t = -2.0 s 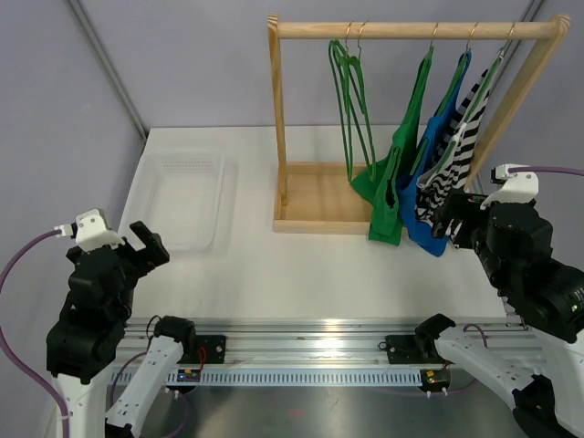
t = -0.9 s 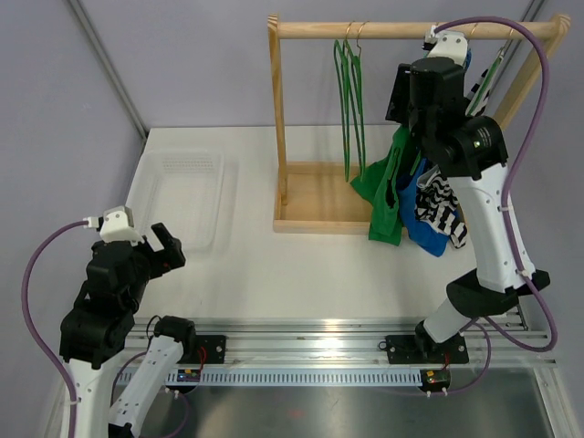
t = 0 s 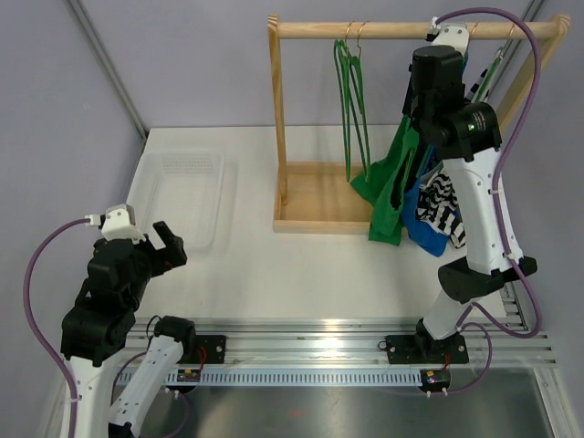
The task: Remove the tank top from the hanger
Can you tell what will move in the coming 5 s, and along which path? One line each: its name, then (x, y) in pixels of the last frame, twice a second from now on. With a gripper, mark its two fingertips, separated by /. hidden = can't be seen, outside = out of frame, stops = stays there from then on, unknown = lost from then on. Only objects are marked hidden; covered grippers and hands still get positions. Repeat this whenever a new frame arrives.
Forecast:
green tank top: (392, 172) (391, 162) (399, 191) (380, 252) (360, 259) (356, 259) (356, 259) (352, 261) (327, 258) (329, 261) (322, 259)
green plastic hanger: (419, 115) (413, 105) (406, 168) (383, 259) (353, 272) (350, 272) (349, 272) (348, 270) (344, 274) (343, 278) (338, 265)
robot's left gripper: (144, 249)/(180, 238) (148, 248)/(184, 239) (180, 241)/(212, 237) (208, 231)/(233, 234) (255, 241)/(279, 249) (284, 246)/(307, 257) (302, 247)/(309, 251) (280, 239)/(280, 239) (231, 225)/(231, 225) (257, 238)/(257, 238) (227, 243)/(227, 243)
robot's right gripper: (423, 96)/(423, 96) (420, 95)/(421, 95) (420, 160)/(421, 160) (397, 256)/(397, 256) (361, 269)/(362, 269) (358, 268)/(358, 268) (358, 268)/(358, 268) (358, 267)/(358, 267) (353, 272)/(353, 272) (352, 278)/(352, 278) (361, 265)/(361, 264)

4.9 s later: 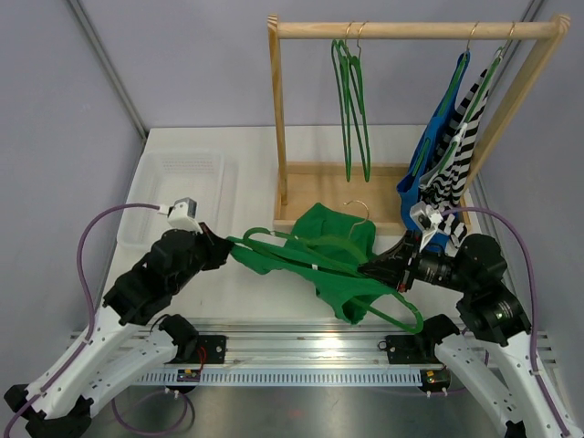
green tank top: (321, 259) (330, 259) (345, 268) (351, 270) (345, 268) (351, 262) (329, 276) (309, 283) (325, 295) stops
green plastic hanger: (339, 268) (330, 243) (325, 199) (383, 155) (405, 132) (410, 115) (339, 162) (305, 190) (385, 134) (422, 132) (417, 155)
robot's left gripper: (230, 242)/(230, 242) (275, 258)/(275, 258) (328, 357)/(328, 357) (309, 300)/(309, 300) (268, 283)/(268, 283) (294, 304)/(294, 304) (236, 253)/(236, 253) (265, 251)/(265, 251) (324, 291)/(324, 292) (295, 273)/(295, 273) (257, 265)/(283, 271)
robot's right gripper: (359, 265)/(360, 265) (363, 250)/(363, 250) (375, 216)/(375, 216) (407, 191)/(407, 190) (416, 175)/(416, 175) (418, 157)/(419, 157) (367, 203)/(367, 202) (341, 224)/(341, 224) (407, 188)/(407, 188) (430, 178)/(431, 178) (432, 181)/(432, 181)

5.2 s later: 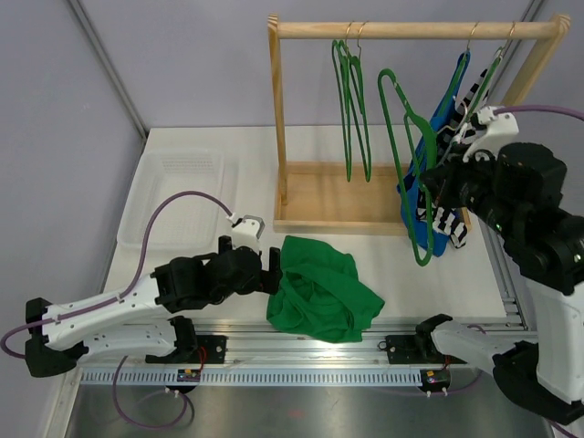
green tank top: (322, 293) (322, 293) (322, 293) (322, 293) (322, 293) (322, 293) (318, 291) (279, 260) (205, 195) (183, 211) (183, 212)
green plastic hanger: (412, 162) (389, 121) (383, 89) (373, 92) (379, 104) (376, 104) (373, 104) (373, 104) (371, 104) (371, 102) (375, 104)
robot's left gripper: (248, 264)/(281, 273) (232, 264)/(265, 275) (231, 267)/(263, 278) (234, 266)/(266, 278) (267, 264)/(297, 278) (310, 280)/(338, 298) (326, 302)/(327, 303) (274, 250)/(275, 250) (184, 182)/(185, 182) (151, 184)/(185, 172) (173, 213)/(206, 204)
robot's right gripper: (424, 174)/(424, 174) (396, 126)/(397, 125) (388, 93)/(388, 93) (375, 92)/(376, 92) (376, 99)/(409, 95) (435, 148)/(480, 141) (401, 194)/(436, 177) (399, 194)/(433, 177) (407, 186)/(443, 173) (415, 169)/(453, 162) (422, 114)/(462, 120)

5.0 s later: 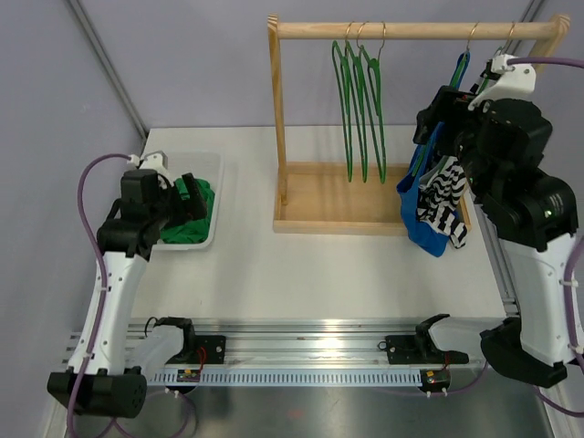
blue tank top: (431, 172) (431, 172) (428, 168) (424, 165) (421, 160) (414, 187) (405, 221) (393, 249) (366, 261) (357, 262) (333, 261)
green plastic hanger: (443, 111) (443, 111) (439, 110) (434, 109) (433, 108) (427, 154) (418, 209) (400, 258) (367, 280) (364, 278) (355, 275)
black and white striped tank top: (453, 169) (453, 169) (453, 169) (454, 169) (457, 168) (457, 161) (454, 155) (452, 151) (450, 153) (446, 154) (440, 158)
green plastic hanger: (471, 111) (471, 111) (472, 111) (474, 111) (478, 110) (481, 108) (482, 106) (483, 105) (482, 105) stops
robot's left gripper: (173, 213)/(206, 204) (191, 231)/(222, 227) (193, 228)/(224, 225) (196, 228)/(227, 225) (197, 228)/(227, 225) (200, 228)/(230, 227) (221, 221)/(247, 229) (266, 232)/(288, 247) (295, 247)/(320, 262) (303, 247)/(303, 247) (234, 215)/(234, 215)
robot's right gripper: (422, 114)/(462, 120) (443, 91)/(473, 98) (446, 94)/(458, 96) (445, 92)/(446, 92) (437, 96)/(438, 96) (431, 104)/(432, 104) (446, 175)/(447, 175) (405, 254)/(405, 254) (373, 271)/(374, 271) stops

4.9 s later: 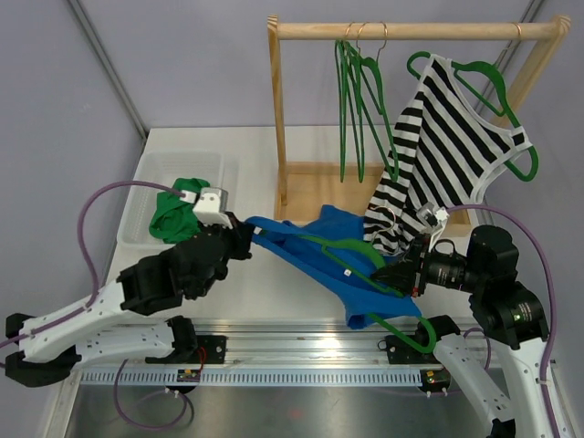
blue tank top: (339, 261) (312, 260) (334, 262) (342, 293) (329, 294) stops
green plastic hanger: (360, 277) (340, 264) (343, 195) (441, 125) (408, 141) (447, 153) (422, 124) (405, 89) (392, 102) (392, 103) (387, 102)
black and white striped tank top: (442, 157) (433, 160) (433, 166) stops
robot's left gripper: (251, 222)/(252, 222) (215, 215)/(216, 215) (291, 292)/(292, 292) (292, 324)/(292, 324) (253, 263)/(282, 274) (232, 265)/(265, 277) (230, 265)/(263, 279) (231, 263)/(263, 278) (234, 263)/(266, 278) (271, 260)/(302, 276) (305, 279)/(333, 295)
robot's right gripper: (372, 273)/(372, 272) (365, 269)/(365, 269) (376, 217)/(377, 217) (456, 179)/(456, 179) (427, 154)/(428, 154) (461, 159)/(462, 159) (430, 122)/(431, 122) (409, 81)/(410, 81) (390, 92)/(391, 92) (400, 101)/(440, 99) (438, 167)/(482, 165)

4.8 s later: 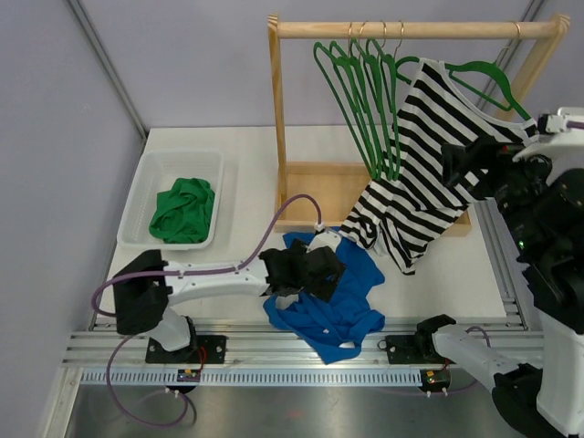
blue tank top: (328, 294) (326, 295) (289, 269) (220, 218) (174, 200) stops
black and white striped tank top: (433, 166) (433, 166) (433, 166) (433, 166) (433, 166) (433, 166) (433, 166) (433, 166) (433, 166) (425, 165) (419, 164)
green plastic hanger: (478, 102) (478, 102) (478, 102) (478, 102) (478, 102) (478, 102) (478, 102) (478, 102) (478, 102) (468, 97) (459, 98)
robot's left gripper: (300, 270)/(328, 286) (328, 292)/(328, 292) (282, 253)/(282, 253) (198, 183)/(198, 183) (140, 162)/(141, 162) (145, 169)/(178, 157) (170, 221)/(204, 215) (191, 237)/(224, 236) (199, 238)/(231, 240) (203, 239)/(236, 243) (204, 239)/(236, 244)
robot's right gripper: (444, 143)/(491, 145) (416, 185)/(455, 178) (418, 189)/(456, 180) (418, 188)/(456, 180) (426, 177)/(466, 173) (438, 131)/(483, 138) (453, 91)/(500, 100) (471, 106)/(519, 107) (477, 104)/(526, 96) (487, 104)/(510, 101) (476, 107)/(491, 105)

